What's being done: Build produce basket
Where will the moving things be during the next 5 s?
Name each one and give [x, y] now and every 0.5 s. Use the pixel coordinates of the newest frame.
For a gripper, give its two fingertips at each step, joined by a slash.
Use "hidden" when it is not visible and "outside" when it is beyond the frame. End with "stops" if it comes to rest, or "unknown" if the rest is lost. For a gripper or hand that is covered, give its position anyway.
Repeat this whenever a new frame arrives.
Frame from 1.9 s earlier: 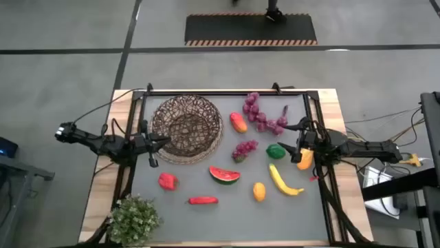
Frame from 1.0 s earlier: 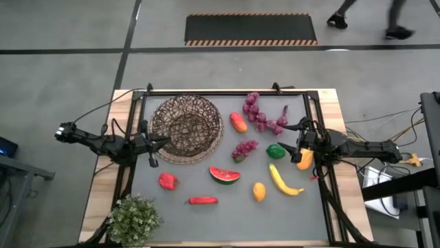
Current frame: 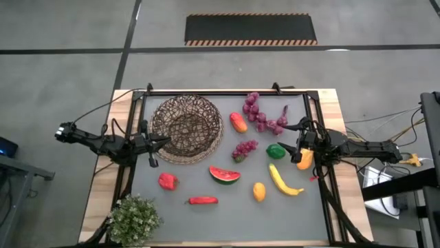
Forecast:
robot's left gripper: [173, 139]/[173, 139] [173, 139]/[173, 139] [173, 139]/[173, 139] [173, 139]/[173, 139] [173, 139]/[173, 139] [173, 139]/[173, 140] [171, 136]/[171, 136] [165, 127]/[165, 128] [169, 131]/[169, 132] [173, 131]/[173, 132] [187, 137]/[187, 137]
robot's right gripper: [276, 144]/[279, 130] [276, 144]/[279, 130] [276, 144]/[279, 130] [276, 144]/[279, 130] [276, 144]/[279, 130] [276, 143]/[278, 130] [276, 142]/[278, 131] [277, 140]/[280, 128] [278, 135]/[282, 123] [280, 133]/[283, 121] [281, 131]/[284, 118]

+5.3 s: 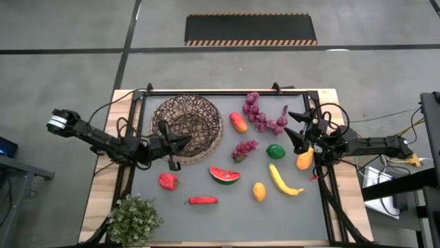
robot's left gripper: [192, 136]/[192, 137] [195, 135]/[195, 135] [195, 134]/[195, 134] [191, 124]/[191, 124] [186, 116]/[186, 116] stops
robot's right gripper: [277, 130]/[281, 116] [263, 129]/[268, 115] [248, 127]/[253, 113] [241, 122]/[248, 110] [243, 128]/[252, 119] [237, 131]/[246, 123] [237, 130]/[245, 122] [239, 127]/[242, 124] [239, 127]/[243, 124] [234, 128]/[241, 122] [233, 128]/[240, 123]

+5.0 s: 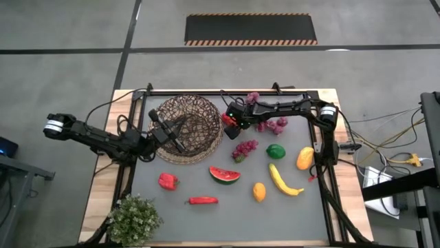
red-orange mango: [231, 121] [232, 115] [230, 104] [220, 101] [207, 104] [194, 107] [187, 111] stops
robot's right gripper: [233, 128]/[239, 123] [235, 125]/[240, 120] [237, 110]/[242, 106] [215, 109]/[219, 103] [201, 110]/[206, 104] [195, 114]/[198, 108] [193, 119]/[196, 113] [192, 120]/[195, 115] [194, 119]/[198, 112] stops

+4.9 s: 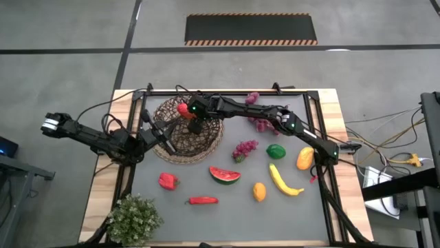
robot's left gripper: [179, 118]/[179, 119] [179, 118]/[179, 119] [179, 118]/[179, 119] [179, 118]/[179, 119] [179, 118]/[179, 118] [179, 118]/[179, 118] [184, 122]/[184, 123] [197, 135]/[198, 136] [210, 147]/[210, 147] [224, 163]/[224, 164] [227, 172]/[226, 183]
robot's right gripper: [194, 118]/[198, 111] [194, 119]/[197, 111] [198, 114]/[199, 106] [197, 114]/[197, 106] [197, 116]/[197, 105] [203, 115]/[203, 104] [224, 139]/[224, 130] [233, 161]/[232, 151] [247, 158]/[245, 148] [262, 158]/[261, 148] [266, 157]/[265, 147]

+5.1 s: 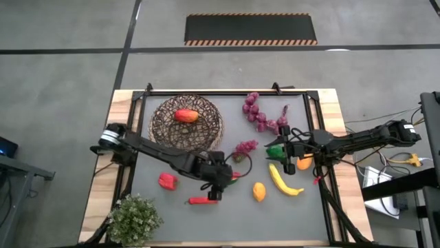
watermelon slice: [224, 176] [225, 175] [225, 174] [225, 173] [217, 143] [209, 113] [205, 107] [206, 109] [207, 110] stops
robot's left gripper: [227, 173]/[226, 186] [226, 175]/[225, 186] [226, 179]/[226, 182] [228, 177]/[228, 179] [221, 130]/[222, 132] [209, 110]/[211, 111] [203, 109]/[205, 110] [208, 113]/[210, 114] [206, 111]/[210, 113] [205, 111]/[211, 114] [207, 113]/[213, 116]

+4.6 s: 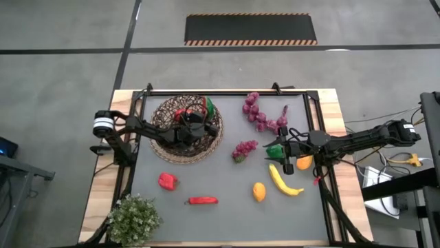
robot's left gripper: [205, 111]/[211, 114] [207, 113]/[213, 116] [204, 112]/[214, 118] [204, 111]/[214, 117] [217, 132]/[222, 144] [217, 159]/[218, 174] [217, 161]/[217, 176] [213, 152]/[215, 167] [210, 150]/[212, 165] stops
robot's right gripper: [264, 157]/[263, 148] [264, 157]/[263, 148] [264, 157]/[263, 148] [264, 157]/[263, 147] [264, 156]/[263, 146] [263, 154]/[262, 145] [260, 152]/[260, 142] [246, 157]/[245, 148] [240, 162]/[238, 154] [239, 158]/[238, 154] [237, 155]/[237, 154]

